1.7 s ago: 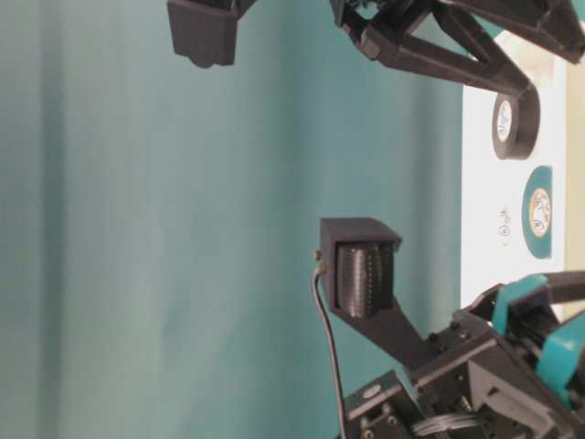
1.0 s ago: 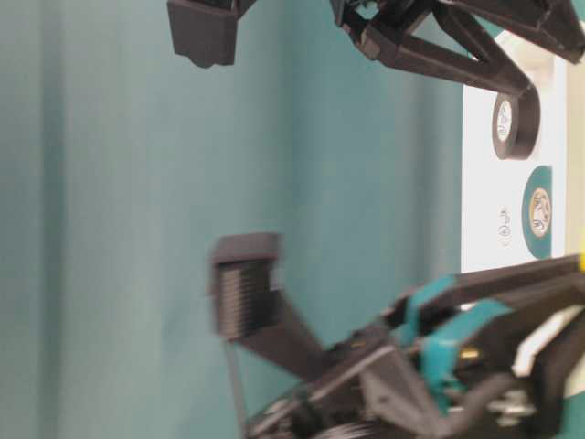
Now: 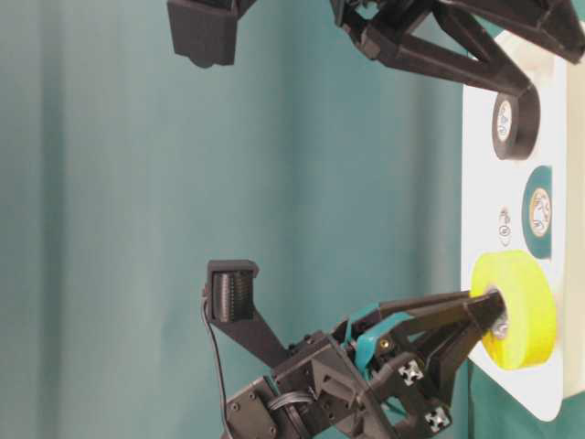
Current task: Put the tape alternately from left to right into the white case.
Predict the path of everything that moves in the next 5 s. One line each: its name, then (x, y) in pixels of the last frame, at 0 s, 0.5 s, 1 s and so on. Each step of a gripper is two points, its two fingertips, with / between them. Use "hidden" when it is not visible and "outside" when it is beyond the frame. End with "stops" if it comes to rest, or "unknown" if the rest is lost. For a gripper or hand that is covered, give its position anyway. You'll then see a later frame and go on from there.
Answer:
yellow tape roll: (514, 309) (510, 317) (508, 325) (528, 320) (543, 315) stops
left gripper: (489, 298)/(504, 302) (489, 309)/(503, 311) (489, 319)/(502, 319) (479, 315)/(507, 318) (475, 317)/(518, 323) (468, 312)/(512, 321) (480, 311)/(529, 330) (529, 319)/(583, 359) (566, 337)/(583, 397) (583, 351)/(583, 421) (583, 357)/(583, 429)
right gripper: (527, 91)/(581, 57) (527, 91)/(581, 57) (527, 91)/(581, 57) (527, 91)/(581, 57) (527, 91)/(581, 57) (527, 91)/(581, 57) (527, 91)/(581, 57) (527, 91)/(581, 57) (527, 91)/(581, 57) (533, 89)/(583, 53) (541, 86)/(583, 48)

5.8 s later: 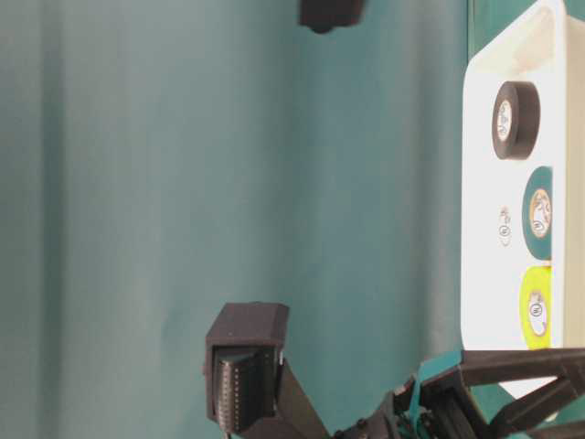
red tape roll: hidden hidden hidden (552, 103) (456, 181) (443, 254) (446, 269) (462, 283) (494, 294) (506, 299) (506, 299)
left gripper: (583, 359)/(583, 432) (583, 369)/(583, 437) (583, 372)/(583, 437) (583, 374)/(583, 437) (583, 374)/(583, 437) (583, 375)/(583, 437) (583, 378)/(583, 437) stops
right gripper: outside (583, 0)/(583, 0) (583, 27)/(583, 5) (549, 85)/(583, 64) (457, 177)/(487, 185) (444, 256)/(467, 266) (447, 273)/(469, 282) (449, 286)/(469, 294) (451, 294)/(468, 300) (455, 290)/(474, 297) (453, 269)/(481, 277)

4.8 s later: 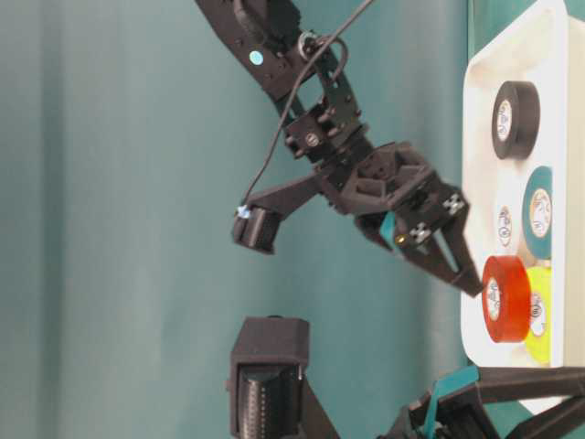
left gripper: (583, 381)/(583, 437) (583, 381)/(583, 437) (583, 381)/(583, 437) (583, 380)/(583, 437) (583, 378)/(583, 437) (583, 372)/(583, 437) (583, 397)/(583, 437) outside outside outside outside
right gripper: (458, 283)/(482, 292) (446, 249)/(481, 253) (471, 204)/(511, 198) (509, 158)/(557, 136) (532, 120)/(582, 88) (534, 118)/(583, 85) stops

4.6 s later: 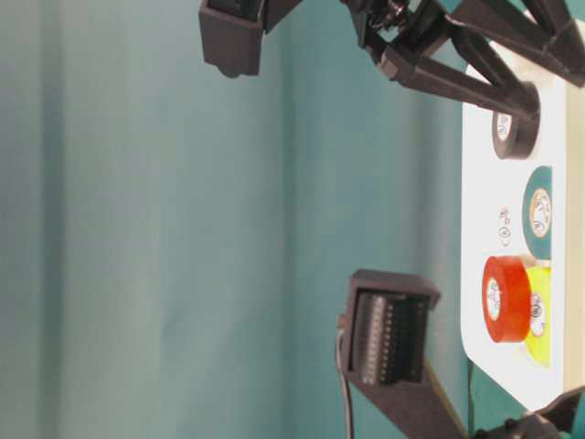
blue tape roll: hidden hidden hidden (576, 337) (544, 324) (495, 294) (476, 217) (465, 163) (490, 135) (527, 99) (527, 99)
left gripper: outside (583, 398)/(583, 421) (583, 396)/(583, 418) (563, 352)/(576, 365) (518, 313)/(537, 318) (473, 291)/(487, 290) (457, 219)/(470, 216) (449, 169)/(461, 164) (451, 159)/(469, 153) (452, 168)/(482, 162) (456, 202)/(491, 199)

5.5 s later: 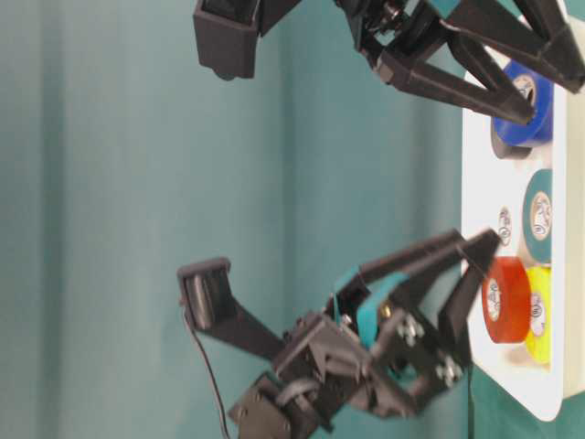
left gripper: (461, 236)/(500, 236) (509, 277)/(553, 288) (531, 312)/(579, 332) (518, 338)/(567, 362) (511, 353)/(560, 380) outside outside outside outside outside outside
right gripper: (532, 120)/(581, 88) (532, 120)/(581, 88) (528, 119)/(578, 87) (520, 118)/(570, 85) (504, 104)/(553, 70) (479, 71)/(524, 36) (456, 39)/(496, 7) (442, 17)/(482, 0) outside outside outside

